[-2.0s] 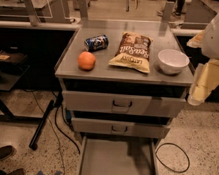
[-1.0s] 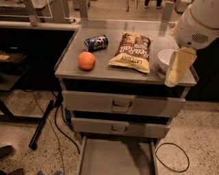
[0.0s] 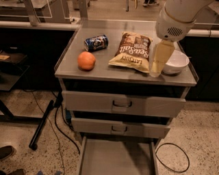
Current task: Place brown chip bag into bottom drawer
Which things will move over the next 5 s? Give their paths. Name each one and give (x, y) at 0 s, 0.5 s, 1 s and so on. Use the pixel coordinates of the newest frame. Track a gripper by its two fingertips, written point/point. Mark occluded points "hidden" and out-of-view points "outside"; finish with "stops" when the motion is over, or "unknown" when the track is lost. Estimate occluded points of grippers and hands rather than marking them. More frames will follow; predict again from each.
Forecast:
brown chip bag: (133, 52) (133, 52) (133, 52) (133, 52) (133, 52) (134, 52) (136, 51) (136, 50) (136, 50) (136, 48) (134, 45)
robot gripper: (154, 75)/(156, 29) (142, 67)/(146, 26) (132, 64)/(136, 27) (128, 65)/(132, 29) (123, 66)/(126, 33) (124, 69)/(128, 39) (130, 70)/(133, 46) (131, 66)/(133, 53) (132, 65)/(133, 57) (132, 61)/(133, 55) (132, 53)/(133, 47)

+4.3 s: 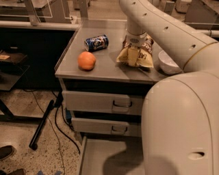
brown chip bag: (136, 50) (135, 46) (134, 43) (133, 41) (137, 34) (140, 29) (143, 27) (149, 26) (160, 30) (158, 29) (154, 23)
white bowl: (173, 62) (173, 62) (173, 62) (173, 62) (173, 62) (173, 62) (173, 62) (173, 62) (180, 67) stops
robot gripper: (132, 64)/(133, 57) (132, 56)/(133, 50) (132, 47)/(133, 42) (132, 41)/(133, 37) (136, 34)/(137, 30) (141, 28)/(140, 24) (144, 26)/(143, 22) (152, 24)/(151, 20) (165, 27)/(163, 22) (162, 25)/(160, 20) (159, 16)/(158, 12)

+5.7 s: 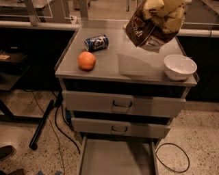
brown chip bag: (155, 23) (160, 36) (165, 49) (167, 67) (166, 95) (165, 123) (163, 133) (159, 139) (146, 154) (142, 156) (137, 157)
robot gripper: (161, 15)/(159, 10) (166, 28)/(164, 22) (172, 40)/(169, 35) (175, 58)/(172, 52) (173, 86)/(170, 80) (171, 113)/(168, 107) (168, 124)/(165, 118) (164, 130)/(161, 124) (151, 149)/(149, 144) (146, 150)/(145, 145) (142, 152)/(141, 147)

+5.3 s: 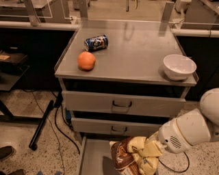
brown chip bag: (134, 158) (134, 158) (130, 159) (126, 160) (121, 161) (120, 163) (119, 163) (118, 163) (117, 161) (116, 160) (113, 160)
robot gripper: (139, 153)/(138, 149) (138, 153)/(137, 148) (135, 154)/(134, 150) (130, 156)/(129, 152) (125, 158)/(125, 154) (124, 160)/(123, 157) (123, 161)/(122, 158) (122, 160)/(121, 157) (121, 158)/(120, 155) (120, 156)/(119, 154) (117, 156)/(117, 154)

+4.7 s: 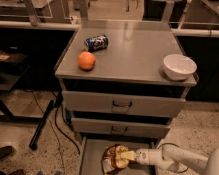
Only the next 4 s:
brown chip bag: (115, 159) (112, 160) (109, 161) (108, 162) (111, 163) (116, 163) (118, 162) stops
robot gripper: (119, 156)/(119, 153) (116, 157)/(116, 154) (113, 158)/(113, 155) (112, 159)/(111, 156) (114, 160)/(114, 157) (119, 159)/(119, 156) (124, 160)/(124, 152) stops

